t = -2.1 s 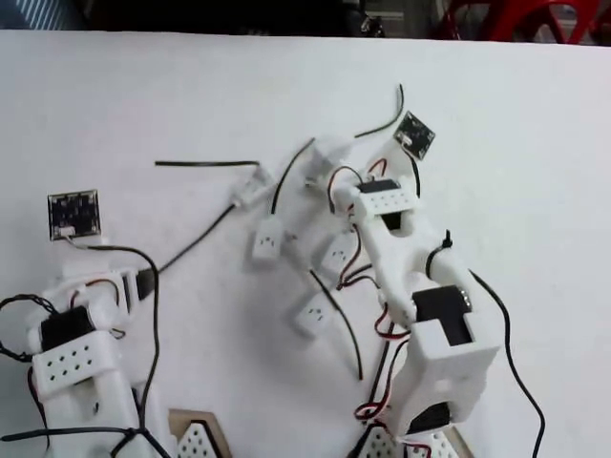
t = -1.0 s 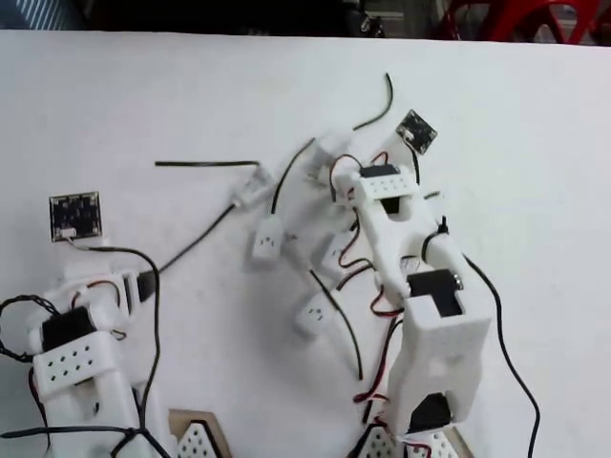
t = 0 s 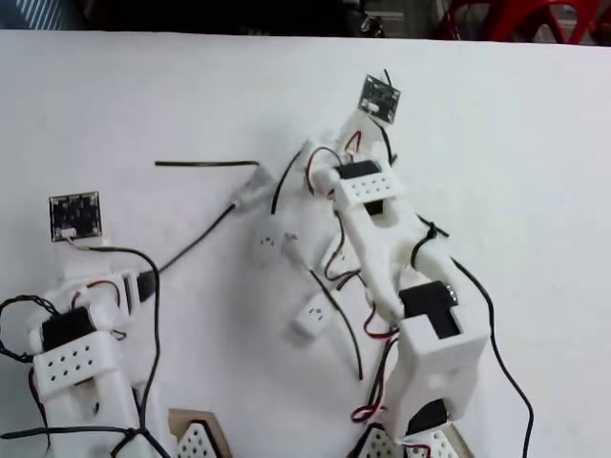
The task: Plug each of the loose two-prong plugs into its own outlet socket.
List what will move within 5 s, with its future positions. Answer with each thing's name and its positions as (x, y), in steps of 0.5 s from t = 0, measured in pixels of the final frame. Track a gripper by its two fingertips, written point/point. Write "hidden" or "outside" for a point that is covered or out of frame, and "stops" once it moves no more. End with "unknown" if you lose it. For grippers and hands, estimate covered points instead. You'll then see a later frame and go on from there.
white two-prong plug with black cord: (327, 188) (322, 194) (321, 204) (319, 214) (320, 215) (323, 210) (332, 204) (333, 202) (333, 202) (349, 198) (374, 197)
right gripper: (317, 181)/(341, 196) (311, 193)/(332, 202) (314, 200)/(333, 211) (317, 207)/(334, 221) (319, 207)/(335, 222) (324, 203)/(339, 218) (338, 194)/(353, 210) (357, 193)/(372, 210) (357, 195)/(370, 210) (357, 192)/(368, 203) (376, 189)/(388, 196)

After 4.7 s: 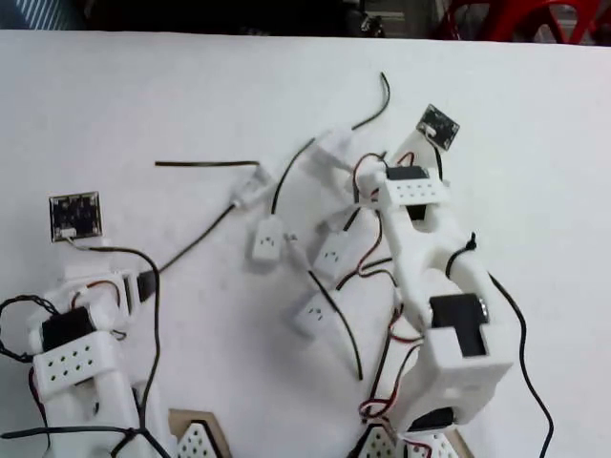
white two-prong plug with black cord: (360, 196) (384, 198) (420, 231) (415, 252) (406, 261) (404, 262) (400, 262) (398, 259) (397, 254) (396, 249) (379, 243)
right gripper: (359, 190)/(368, 199) (388, 188)/(401, 194) (417, 225)/(431, 225) (410, 245)/(424, 242) (400, 255)/(417, 251) (396, 266)/(416, 260) (390, 269)/(408, 264) (389, 265)/(404, 261) (390, 261)/(403, 257) (390, 257)/(403, 253) (372, 250)/(385, 246)

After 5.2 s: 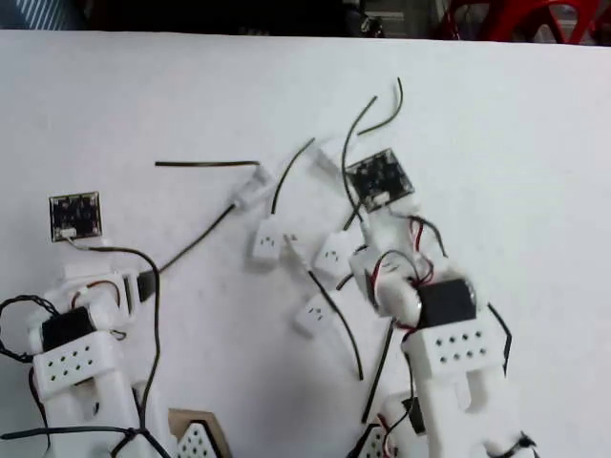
white two-prong plug with black cord: (368, 240) (343, 243) (317, 245) (301, 252) (290, 261) (285, 270) (284, 280) (284, 281) (284, 282) (289, 283) (301, 272)
left gripper: (155, 274)/(158, 280) (156, 270)/(160, 276) (158, 267)/(161, 272) (167, 249)/(190, 256) (181, 223)/(236, 231) (197, 219)/(264, 239) (216, 232)/(280, 267) (225, 240)/(286, 279) (213, 234)/(275, 266) stops
right gripper: (360, 247)/(373, 243) (335, 247)/(348, 243) (310, 247)/(323, 242) (293, 253)/(306, 246) (281, 262)/(295, 254) (273, 269)/(289, 261) (268, 275)/(286, 266) (265, 277)/(285, 268) (266, 278)/(285, 270) (267, 279)/(284, 271) (277, 266)/(291, 260)

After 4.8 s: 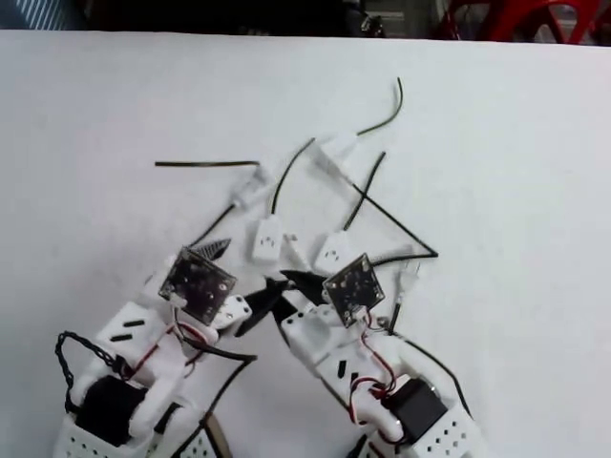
white two-prong plug with black cord: (295, 283) (309, 255) (321, 241) (333, 227) (334, 227) (335, 226) (336, 226) (340, 224) (345, 223) (339, 229) (330, 238)
white outlet socket with black cord: (269, 237) (269, 237) (269, 237) (269, 237) (263, 233) (258, 230) (252, 227) (245, 224) (237, 222) (241, 225) (247, 230)
left gripper: (230, 239)/(289, 281) (196, 224)/(261, 249) (211, 224)/(263, 243) (227, 224)/(266, 238) (224, 221)/(257, 234) (221, 218)/(248, 230) (218, 216)/(239, 226) (222, 212)/(240, 221) (225, 209)/(241, 217) (229, 213)/(242, 221) (232, 220)/(242, 227)
right gripper: (267, 279)/(282, 271) (292, 247)/(305, 242) (307, 233)/(319, 229) (322, 219)/(334, 216) (323, 218)/(335, 215) (324, 218)/(337, 215) (325, 218)/(338, 215) (329, 216)/(343, 213) (334, 214)/(348, 212) (327, 221)/(341, 219) (317, 230)/(331, 227)

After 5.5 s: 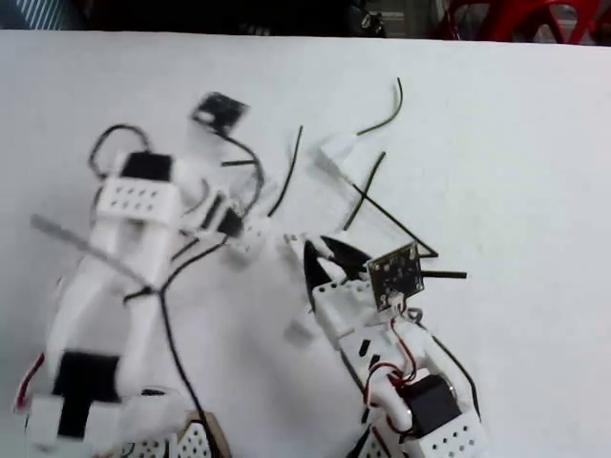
white two-prong plug with black cord: (322, 247) (285, 250) (243, 248) (241, 241) (240, 236) (241, 235) (244, 234) (259, 205) (265, 187) stops
white outlet socket with black cord: (253, 235) (253, 235) (253, 235) (253, 235) (253, 235) (254, 235) (257, 235) (272, 203) (278, 184) (272, 188) (272, 188)
left gripper: (236, 227)/(243, 233) (181, 227)/(185, 232) (176, 225)/(180, 231) (166, 219)/(170, 227) stops
right gripper: (307, 239)/(321, 236) (273, 250)/(284, 242) (236, 255)/(247, 243) (235, 248)/(245, 236) (234, 243)/(245, 231) (235, 241)/(246, 230) (238, 240)/(249, 229) (240, 214)/(268, 198) (285, 211)/(326, 196) (359, 234)/(401, 228) (382, 278)/(420, 273)

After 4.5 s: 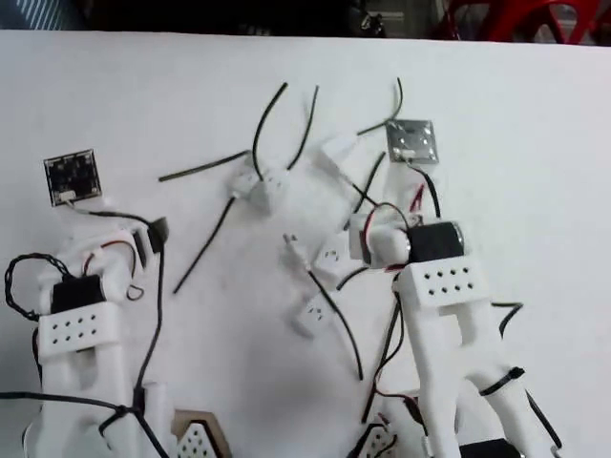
white two-prong plug with black cord: (406, 283) (406, 283) (402, 282) (397, 279) (393, 274) (389, 268) (395, 282) (398, 292) (391, 298) (385, 302) (384, 303)
right gripper: (359, 234)/(401, 228) (382, 278)/(420, 273) (387, 280)/(417, 276) (390, 281)/(414, 277) (386, 277)/(405, 273) (383, 273)/(396, 270) (392, 289)/(400, 278) (397, 299)/(397, 286) (396, 304)/(392, 290) (393, 308)/(389, 278) (389, 303)/(406, 250)

